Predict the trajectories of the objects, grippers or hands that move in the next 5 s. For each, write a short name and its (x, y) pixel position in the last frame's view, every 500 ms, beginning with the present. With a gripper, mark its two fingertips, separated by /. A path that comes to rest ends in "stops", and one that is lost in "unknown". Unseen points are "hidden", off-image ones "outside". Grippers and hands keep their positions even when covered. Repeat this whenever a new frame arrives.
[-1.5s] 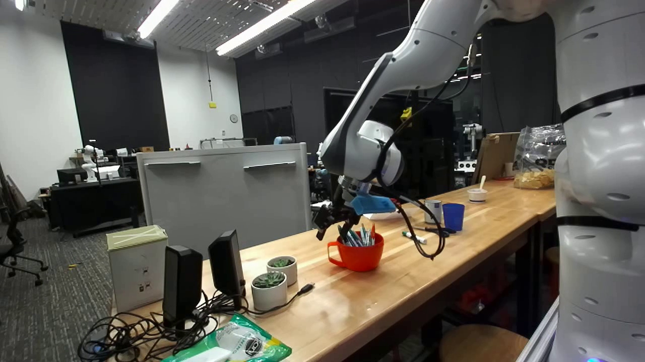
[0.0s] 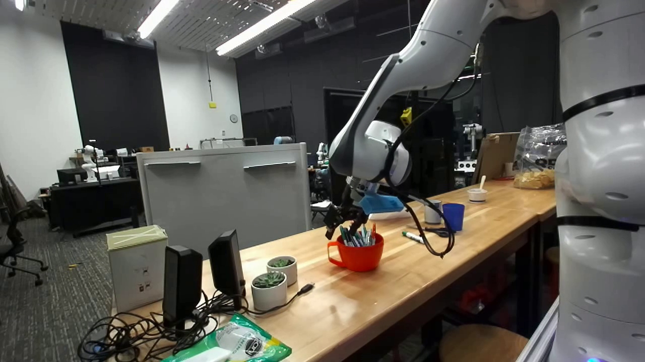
gripper: (349, 236)/(328, 239) (350, 235)/(328, 238) (348, 233)/(327, 236) (347, 235)/(326, 238) (347, 239)/(326, 241) (347, 241)/(325, 243) (345, 243)/(326, 245) (337, 246)/(330, 247) (335, 246)/(330, 247) (332, 243)/(326, 243) (328, 233)/(322, 233)

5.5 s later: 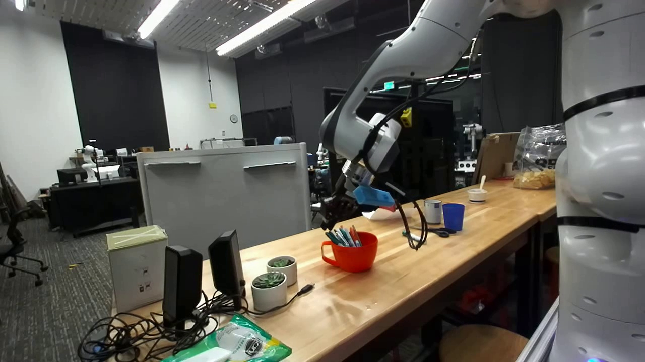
grey marker with black cap: (342, 249) (342, 249) (342, 249) (341, 251) (341, 253) (340, 254) (337, 248) (331, 230) (341, 215) (362, 205) (408, 217)
gripper: (327, 230)/(321, 230) (333, 230)/(319, 230) (339, 233)/(319, 234) (336, 240)/(322, 241) (330, 242)/(326, 242) (329, 242)/(326, 242) (327, 233)/(324, 234) (323, 216)/(319, 216) (325, 192)/(322, 192) (354, 193)/(352, 194) (402, 208)/(399, 210)

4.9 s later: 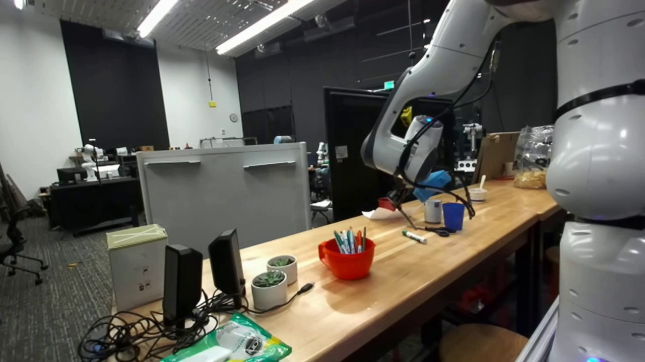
grey marker with black cap: (404, 214) (436, 238) (433, 245) (428, 249) (423, 253) stops
gripper: (395, 206)/(393, 208) (424, 230)/(422, 232) (418, 241)/(416, 244) (409, 236)/(405, 245) (409, 231)/(400, 249) (413, 234)/(403, 253) (407, 234)/(397, 252) (407, 234)/(397, 252) (410, 239)/(400, 257) (409, 234)/(401, 253) (404, 233)/(398, 252)

